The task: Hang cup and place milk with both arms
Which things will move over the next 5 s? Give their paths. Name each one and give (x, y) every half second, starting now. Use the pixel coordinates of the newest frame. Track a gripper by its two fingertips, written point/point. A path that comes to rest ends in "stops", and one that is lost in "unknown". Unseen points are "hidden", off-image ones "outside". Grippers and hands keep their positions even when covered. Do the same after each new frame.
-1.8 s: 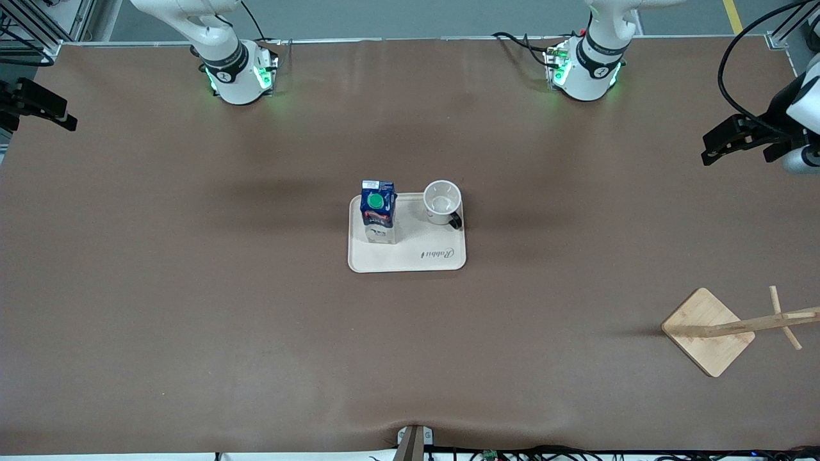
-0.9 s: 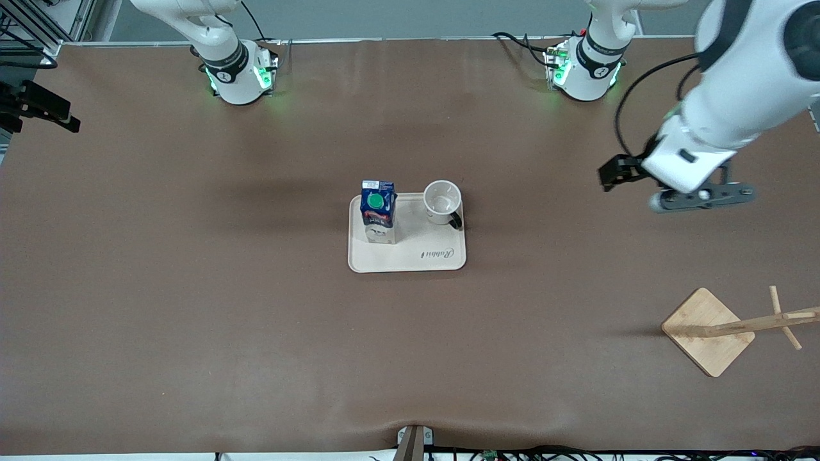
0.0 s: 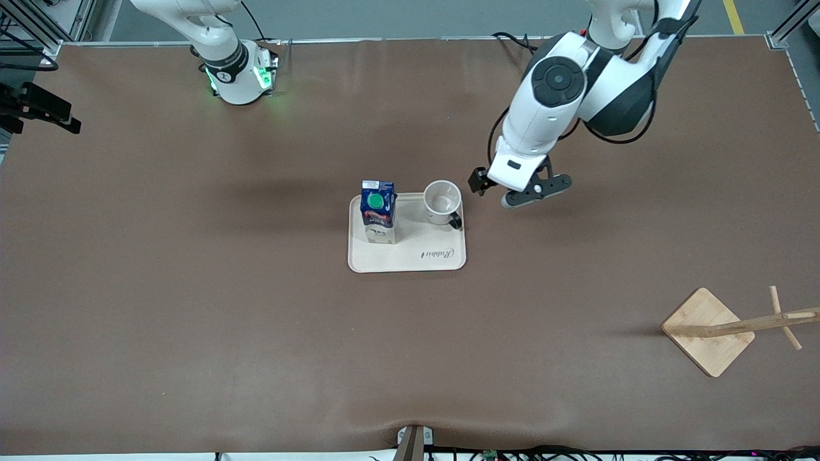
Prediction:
white smiley mug: (443, 204) (443, 204) (443, 204) (441, 202) (444, 210) (488, 229) (571, 244) (657, 262) (724, 282) (755, 295) (765, 295)
robot's left gripper: (481, 190)/(517, 178) (458, 189)/(491, 176) (448, 184)/(473, 174) (446, 190)/(462, 183) (451, 198)/(453, 196) (495, 212)/(497, 211) (603, 230)/(606, 229) (689, 252)/(692, 251) (760, 269)/(763, 268) (773, 281)/(776, 280) (781, 279)/(783, 278)

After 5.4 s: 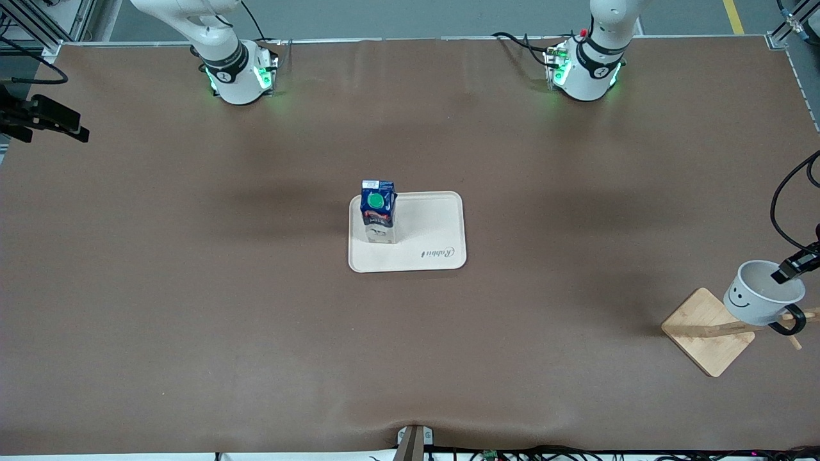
white smiley mug: (764, 295) (767, 328) (770, 329) (768, 321) (765, 314) (768, 325) (769, 327) (767, 321) (765, 314) (766, 317) (767, 324)
blue and white milk carton: (378, 211) (378, 211) (378, 211) (378, 211) (378, 211) (378, 211) (378, 211) (378, 210) (378, 209) (324, 206) (249, 203)
robot's left gripper: (778, 279)/(780, 278) (765, 286)/(787, 277) (730, 264)/(771, 253) (737, 204)/(786, 194) (736, 176)/(791, 166) (719, 161)/(775, 152) (725, 146)/(783, 138) (724, 147)/(781, 138) stops
robot's right gripper: (33, 137)/(85, 137) (66, 162)/(114, 161) (127, 161)/(174, 161) (222, 177)/(267, 181) (303, 200)/(343, 204) (346, 196)/(385, 198) (357, 195)/(395, 195) (357, 198)/(393, 198) (364, 198)/(392, 199) (317, 176)/(345, 181) (231, 184)/(259, 192)

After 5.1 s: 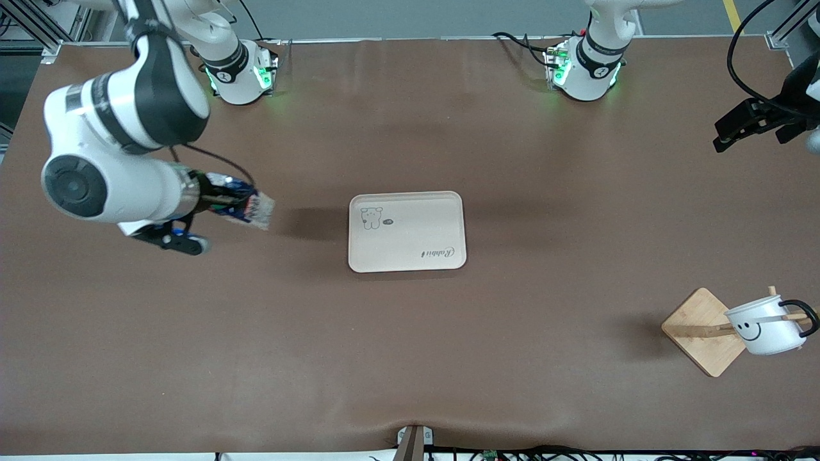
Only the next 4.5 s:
blue and white milk carton: (238, 202) (174, 227) (172, 224) (170, 221) (168, 219) stops
robot's right gripper: (215, 188)/(243, 196) (145, 218)/(171, 220) (134, 214)/(159, 215) (137, 210)/(161, 212) (137, 208)/(163, 210) (130, 208)/(165, 210) (121, 205)/(157, 208) (91, 218)/(134, 215) (38, 193)/(92, 184) (16, 136)/(70, 134)

